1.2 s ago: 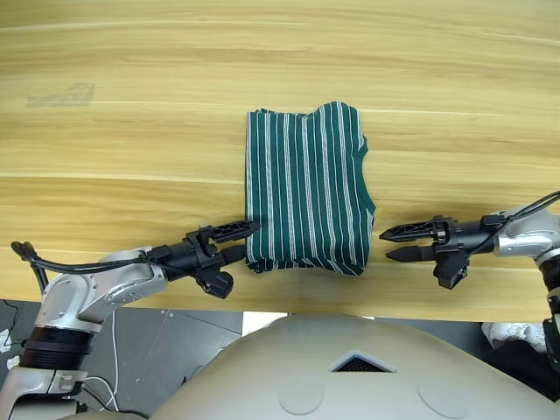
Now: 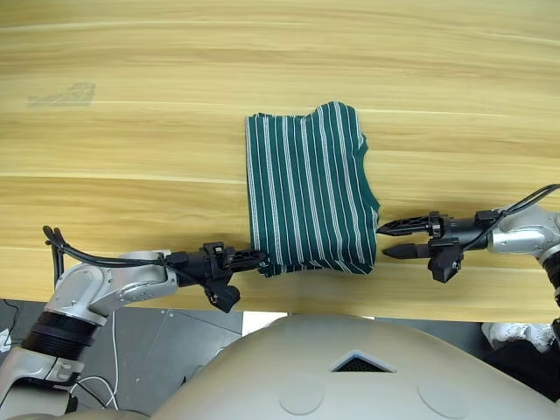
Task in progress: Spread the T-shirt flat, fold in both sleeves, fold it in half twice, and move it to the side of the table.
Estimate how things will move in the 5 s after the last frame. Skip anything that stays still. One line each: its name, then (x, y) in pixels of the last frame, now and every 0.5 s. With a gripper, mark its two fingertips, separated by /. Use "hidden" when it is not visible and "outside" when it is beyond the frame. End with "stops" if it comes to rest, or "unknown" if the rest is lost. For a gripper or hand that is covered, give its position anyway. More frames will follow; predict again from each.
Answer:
green striped T-shirt: (312, 191) (312, 190) (312, 190) (315, 193) (304, 211) (298, 207) (295, 199) (292, 195) (292, 195) (314, 189) (420, 159)
left gripper: (268, 255)/(264, 260) (268, 253)/(265, 258) (268, 251)/(265, 256) (269, 256)/(267, 260) (244, 273)/(243, 277) (239, 235)/(239, 239) (235, 177)/(239, 183) (177, 91)/(204, 104) (40, 7)/(85, 5) (46, 38)/(86, 32) (76, 59)/(115, 54)
right gripper: (376, 230)/(382, 252) (371, 236)/(374, 254) (365, 243)/(366, 255) (366, 254)/(367, 260) (381, 251)/(382, 256) (367, 205)/(367, 209) (350, 154)/(348, 161) (347, 130)/(336, 156) (296, 151)/(292, 173) (306, 180)/(304, 182) (419, 153)/(417, 155)

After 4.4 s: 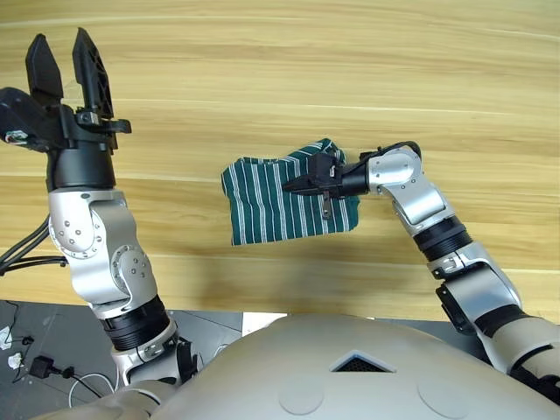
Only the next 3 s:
green striped T-shirt: (292, 195) (399, 165) (506, 136) (517, 132) stops
left gripper: (40, 34)/(80, 27) (70, 55)/(109, 49) (101, 75)/(137, 72) (119, 66)/(157, 64) (177, 30)/(217, 36) (174, 42)/(214, 48) (172, 55)/(211, 60)
right gripper: (283, 186)/(282, 187) (397, 158)/(394, 160) (510, 131)/(507, 133) (558, 60)/(558, 52) (452, 24)/(454, 20) (448, 30)/(432, 31) (444, 36)/(409, 43)

